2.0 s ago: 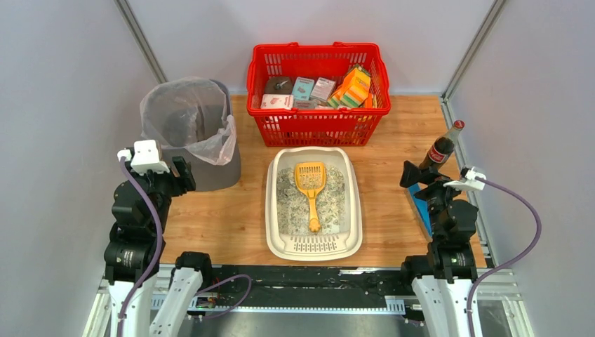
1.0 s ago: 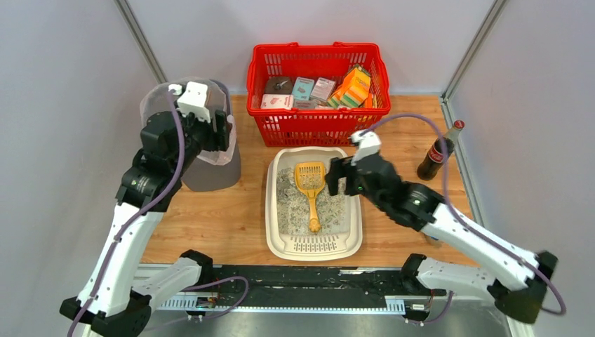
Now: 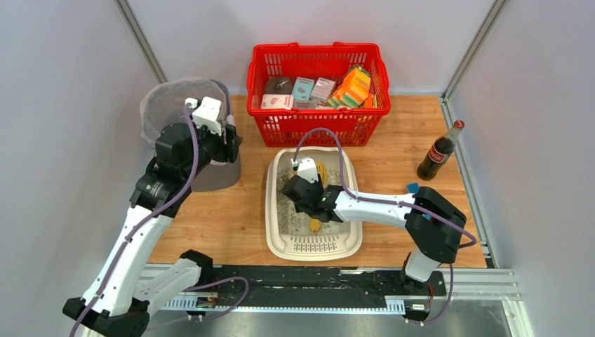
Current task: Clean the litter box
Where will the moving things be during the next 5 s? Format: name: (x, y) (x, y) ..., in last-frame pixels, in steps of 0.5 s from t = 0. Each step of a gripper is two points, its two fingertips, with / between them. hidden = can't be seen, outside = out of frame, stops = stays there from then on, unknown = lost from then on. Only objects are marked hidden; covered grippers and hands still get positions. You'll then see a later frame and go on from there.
yellow slotted litter scoop: (311, 189) (311, 189) (311, 189) (315, 185) (319, 190) (324, 197) (329, 205) (332, 206) (332, 208) (332, 210) (325, 213)
robot's left gripper: (222, 130)/(242, 136) (222, 130)/(242, 137) (224, 129)/(244, 137) (248, 136)/(264, 149) (275, 156)/(286, 176) (301, 182)/(307, 204) (309, 194)/(313, 214) (313, 201)/(316, 215) (317, 202)/(320, 217) (323, 210)/(323, 212) (321, 215)/(321, 215)
robot's right gripper: (301, 200)/(313, 196) (306, 201)/(316, 199) (310, 201)/(314, 200) (318, 198)/(323, 196) (324, 202)/(329, 200) (327, 211)/(332, 209) (331, 215)/(335, 212) (332, 216)/(336, 213) (333, 216)/(338, 214) (336, 218)/(340, 216) (330, 218)/(350, 210)

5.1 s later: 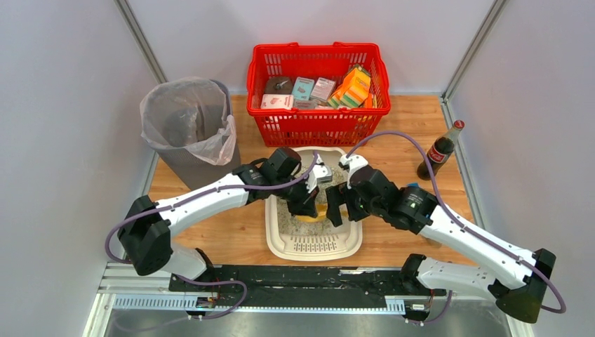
yellow slotted litter scoop: (324, 214) (318, 209) (317, 208) (318, 208) (322, 206) (329, 203) (333, 206) (328, 209) (319, 207) (315, 202) (314, 199)
robot's left gripper: (316, 214)/(316, 214) (310, 210)/(310, 210) (306, 212)/(306, 212) (305, 211)/(305, 211) (304, 211)/(304, 211) (283, 179)/(294, 194) (263, 190)/(278, 200) (266, 191)/(279, 200) (268, 192)/(280, 200) (266, 191)/(280, 201) (266, 169)/(281, 181)
robot's right gripper: (328, 215)/(353, 204) (337, 202)/(361, 191) (328, 206)/(348, 195) (328, 206)/(340, 199) (329, 208)/(338, 202) (342, 201)/(352, 196) (336, 201)/(347, 195) (329, 215)/(341, 209) (323, 216)/(335, 211) stops

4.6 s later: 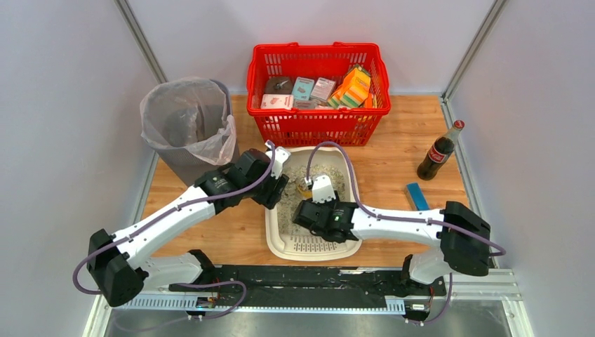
yellow slotted litter scoop: (314, 201) (314, 199) (314, 196) (313, 194) (313, 192) (313, 191) (313, 190) (313, 189) (316, 187) (319, 190) (322, 197)
robot's left gripper: (266, 188)/(280, 198) (264, 162)/(280, 175) (259, 163)/(274, 176) stops
robot's right gripper: (323, 215)/(334, 212) (324, 216)/(335, 214) (324, 215)/(335, 212) (317, 216)/(331, 213) (309, 216)/(336, 210) (307, 206)/(329, 201) (312, 205)/(323, 201) (314, 203)/(319, 201) (321, 202)/(326, 200) (321, 200)/(326, 198) (325, 210)/(330, 207)

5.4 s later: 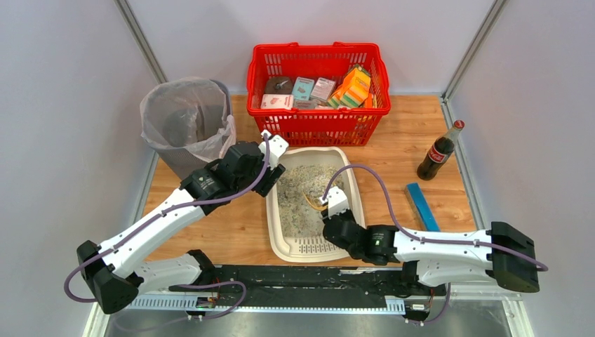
robot's left gripper: (259, 165)/(274, 179) (257, 165)/(272, 179) (254, 163)/(270, 177) (258, 165)/(273, 179) (258, 165)/(274, 179) (258, 165)/(274, 179) (259, 165)/(274, 179) (259, 165)/(274, 179) (259, 165)/(274, 179) (247, 155)/(266, 169) (210, 112)/(236, 121)
robot's right gripper: (330, 217)/(335, 214) (331, 220)/(336, 217) (334, 222)/(340, 219) (331, 226)/(336, 223) (331, 223)/(336, 220) (331, 223)/(337, 220) (328, 227)/(333, 224) (330, 228)/(335, 224) (330, 228)/(335, 224) (329, 226)/(334, 222) (323, 227)/(328, 223)

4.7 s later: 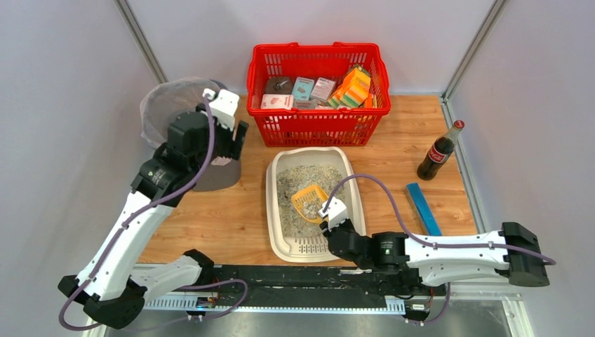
yellow slotted litter scoop: (320, 213) (323, 209) (321, 213) (324, 209) (327, 205) (329, 204) (332, 204) (321, 189) (303, 171) (310, 172) (290, 143)
grey trash bin with plastic liner: (192, 133) (192, 133) (192, 133) (195, 146) (198, 160) (207, 164) (216, 165) (220, 166) stops
robot's left gripper: (221, 125)/(245, 135) (213, 122)/(237, 132) (227, 132)/(228, 132) (232, 143)/(232, 143) (234, 161)/(234, 161) (252, 162)/(252, 162) (263, 159)/(264, 160) (235, 143)/(256, 153) (186, 132)/(213, 134) (154, 134)/(188, 132) (151, 152)/(177, 146)
robot's right gripper: (325, 229)/(330, 225) (326, 226)/(331, 222) (326, 229)/(331, 226) (327, 225)/(332, 221) (330, 222)/(335, 219) (333, 221)/(339, 218) (337, 221)/(343, 218) (341, 214)/(347, 210) (316, 186)/(322, 181) (322, 190)/(328, 185) (309, 155)/(315, 150)

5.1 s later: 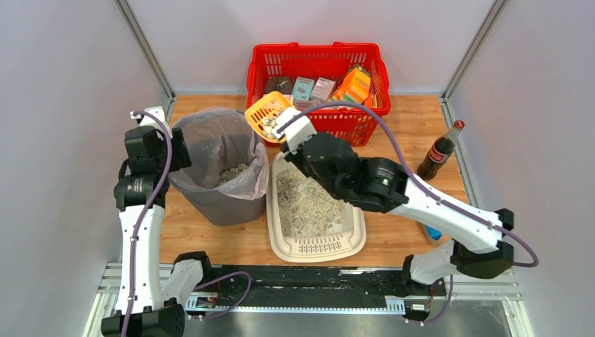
yellow slotted litter scoop: (282, 131) (247, 128) (246, 126) (243, 125) (242, 125) (239, 126) (248, 137) (253, 142) (253, 146) (257, 167) (258, 155)
robot's left gripper: (163, 155)/(184, 151) (176, 147)/(178, 147) (179, 145)/(179, 145) stops
robot's right gripper: (294, 147)/(300, 141) (262, 139)/(265, 132) (262, 132)/(263, 126) (263, 128)/(262, 123) (259, 119)/(257, 116) (257, 122)/(256, 119) (263, 129)/(261, 125) (272, 153)/(268, 150) (271, 142)/(267, 139) (275, 165)/(271, 161) (277, 156)/(274, 152)

